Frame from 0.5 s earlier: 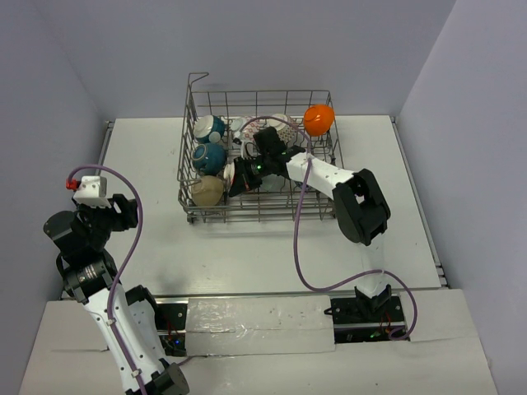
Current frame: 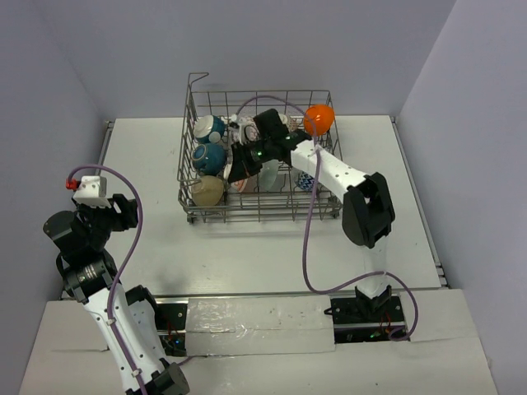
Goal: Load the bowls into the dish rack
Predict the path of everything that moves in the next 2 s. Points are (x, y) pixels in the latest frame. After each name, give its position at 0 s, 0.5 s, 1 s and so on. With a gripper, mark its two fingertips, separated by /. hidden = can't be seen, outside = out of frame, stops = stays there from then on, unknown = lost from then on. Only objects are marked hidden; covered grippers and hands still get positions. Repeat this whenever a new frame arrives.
robot's right gripper: (228, 180)/(229, 179) (269, 148)/(284, 135) (328, 177)/(354, 164) (342, 189)/(370, 180) (343, 185)/(372, 179)

